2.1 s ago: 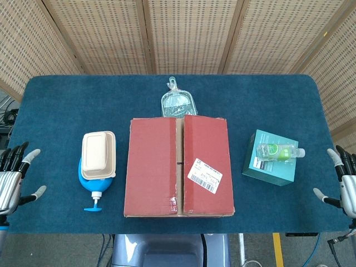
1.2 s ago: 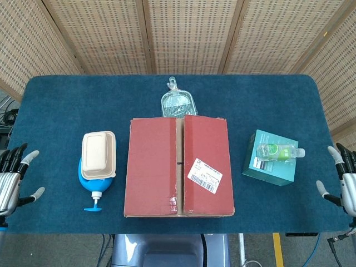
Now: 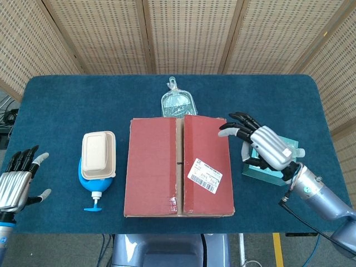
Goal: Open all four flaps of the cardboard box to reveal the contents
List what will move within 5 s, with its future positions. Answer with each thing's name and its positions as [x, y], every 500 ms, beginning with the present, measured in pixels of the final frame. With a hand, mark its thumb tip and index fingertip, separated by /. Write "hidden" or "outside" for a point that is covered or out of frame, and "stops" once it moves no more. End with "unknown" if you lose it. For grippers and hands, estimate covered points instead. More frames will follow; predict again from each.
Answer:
left robot hand: [50, 190]/[48, 154] [49, 190]/[48, 154] [47, 191]/[45, 156] [45, 192]/[44, 156] [44, 192]/[42, 157] [43, 193]/[41, 158] [44, 192]/[41, 157] [46, 191]/[45, 156] [51, 191]/[50, 156] [52, 190]/[52, 155] [57, 184]/[61, 150]
right robot hand: [245, 144]/[219, 134] [211, 151]/[187, 146] [199, 154]/[177, 151] [195, 155]/[174, 153] [192, 156]/[175, 157] [191, 157]/[178, 160] [195, 153]/[181, 154] [214, 140]/[200, 139] [247, 129]/[231, 127] [268, 129]/[251, 124] [274, 136]/[255, 123]

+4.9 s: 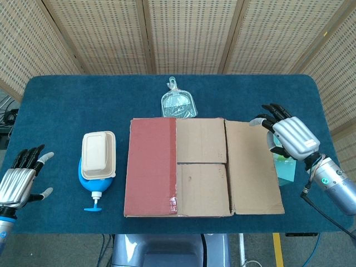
left robot hand: [52, 189]/[53, 154] [73, 169]/[85, 140] [110, 161]/[135, 142] [149, 160]/[176, 151] [170, 164]/[189, 162] [173, 166]/[187, 166] [167, 160]/[180, 160] [154, 151]/[169, 149] [132, 143]/[150, 139] [102, 138]/[120, 132] [91, 132]/[107, 125]
right robot hand: [270, 134]/[250, 124] [284, 141]/[268, 119] [298, 150]/[284, 124] [306, 155]/[294, 128] [311, 155]/[300, 127] [315, 154]/[303, 127] [312, 153]/[301, 126] [309, 152]/[298, 125] [305, 152]/[293, 124] [300, 151]/[286, 124] [299, 152]/[285, 126]

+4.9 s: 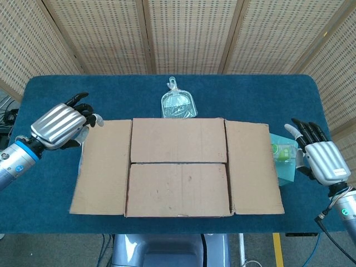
left robot hand: [87, 129]/[102, 125] [109, 146]/[126, 124] [130, 159]/[147, 126] [148, 165]/[159, 130] [157, 168]/[164, 130] [155, 169]/[165, 131] [152, 165]/[162, 127] [150, 159]/[158, 120] [142, 147]/[153, 105] [145, 121]/[152, 80] [145, 107]/[152, 68]
right robot hand: [299, 151]/[285, 125] [298, 153]/[284, 127] [298, 154]/[284, 129] [301, 155]/[288, 129] [304, 156]/[291, 129] [306, 156]/[294, 129] [309, 156]/[297, 130] [310, 155]/[298, 129] [309, 155]/[298, 128] [312, 154]/[300, 127] [314, 154]/[303, 127]

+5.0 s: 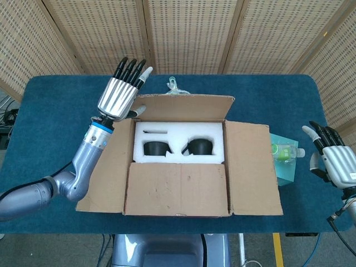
left robot hand: [145, 107]/[152, 68] [128, 100]/[133, 61] [135, 111]/[140, 81] [143, 127]/[145, 115] [146, 147]/[145, 143] [149, 162]/[148, 158] [152, 167]/[151, 162] [153, 167]/[153, 163] [152, 168]/[153, 167] [152, 175]/[158, 180] [143, 202]/[154, 215]
right robot hand: [314, 154]/[303, 127] [315, 154]/[304, 127] [315, 155]/[304, 128] [316, 156]/[305, 129] [317, 157]/[306, 130] [318, 158]/[308, 131] [320, 159]/[310, 131] [318, 158]/[308, 130] [316, 157]/[305, 130] [313, 157]/[302, 130] [313, 157]/[302, 130]

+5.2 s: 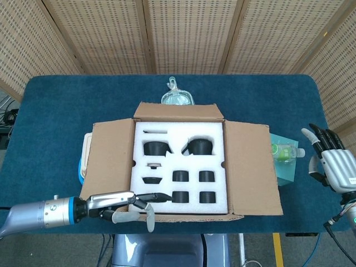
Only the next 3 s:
left robot hand: [139, 215]/[151, 230] [133, 229]/[143, 247] [131, 235]/[141, 252] [127, 222]/[140, 225] [117, 195]/[137, 171] [88, 171]/[92, 137] [52, 172]/[43, 141]
right robot hand: [313, 157]/[303, 130] [313, 157]/[302, 130] [313, 157]/[302, 130] [314, 157]/[304, 130] [315, 156]/[306, 129] [320, 157]/[313, 130] [324, 164]/[317, 137]

